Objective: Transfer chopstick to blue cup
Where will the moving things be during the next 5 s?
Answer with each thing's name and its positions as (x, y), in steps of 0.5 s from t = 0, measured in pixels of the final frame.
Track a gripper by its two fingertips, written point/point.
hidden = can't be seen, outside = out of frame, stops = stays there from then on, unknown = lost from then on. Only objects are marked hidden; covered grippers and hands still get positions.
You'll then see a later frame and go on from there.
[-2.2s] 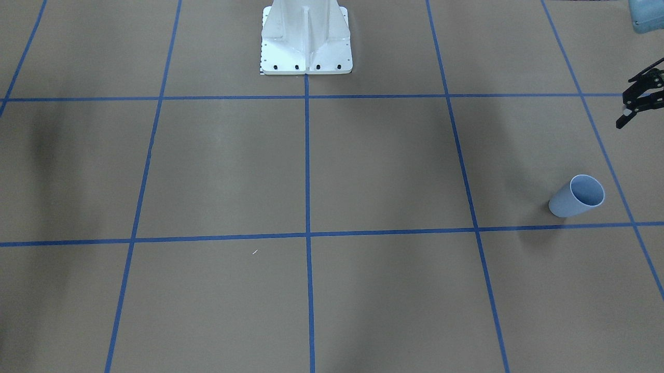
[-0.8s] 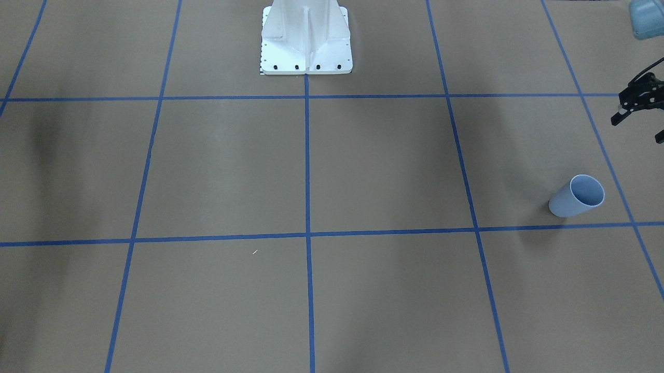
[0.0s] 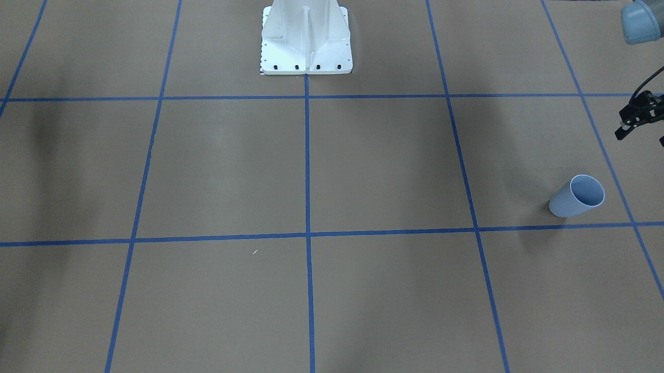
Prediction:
blue cup: (577, 196) (577, 196) (577, 196) (573, 195) (557, 192) (542, 189) (509, 186) (388, 180) (316, 178) (304, 179) (304, 179)
robot's left gripper: (660, 145)/(618, 138) (634, 160)/(597, 156) (626, 176)/(590, 174) (625, 188)/(590, 189) (621, 193)/(588, 194) (586, 198)/(578, 198) (529, 185)/(527, 185) (386, 170)/(384, 171) (327, 175)/(325, 175) (321, 175)/(319, 175) (326, 174)/(312, 176)

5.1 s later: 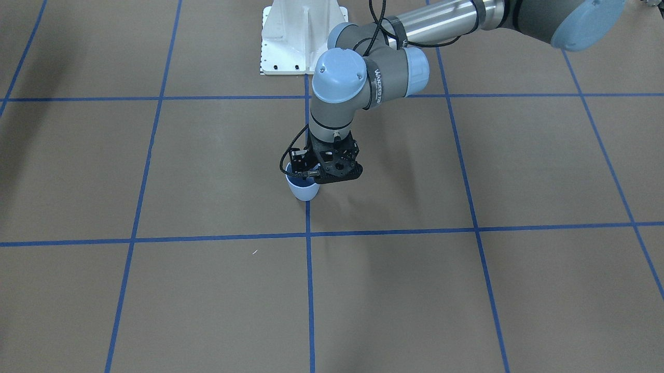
pink chopstick: hidden hidden hidden hidden hidden hidden hidden hidden hidden (236, 139) (264, 144)
robot's left gripper: (332, 172)/(306, 176) (342, 173)/(305, 177) (345, 173)/(308, 178) (351, 174)/(315, 178) (353, 174)/(317, 179) (355, 175)/(319, 180) (365, 173)/(329, 176) (410, 170)/(374, 171) (494, 170)/(457, 168) (529, 171)/(493, 167) (531, 171)/(495, 167)
robot's right gripper: outside outside outside outside outside outside outside outside (116, 90)/(111, 90) (241, 96)/(237, 96) (269, 95)/(265, 94)

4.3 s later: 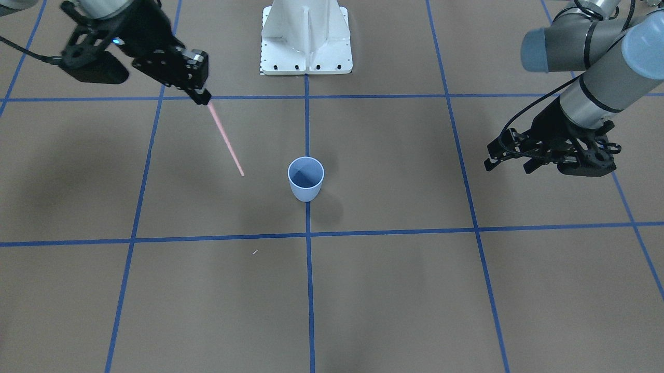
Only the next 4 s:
pink chopstick: (225, 137) (254, 142) (282, 147) (296, 150) stops
robot's left gripper: (524, 170)/(487, 167) (531, 171)/(494, 167) (531, 171)/(495, 167) (532, 171)/(495, 167) (533, 171)/(497, 167) (560, 169)/(523, 165) (614, 167)/(574, 160) outside/(627, 158) outside/(634, 159)
robot's right gripper: (212, 97)/(208, 97) (261, 93)/(258, 93) (281, 104)/(277, 104) (289, 122)/(283, 122) (277, 121)/(244, 117) (151, 132)/(114, 126) outside outside outside

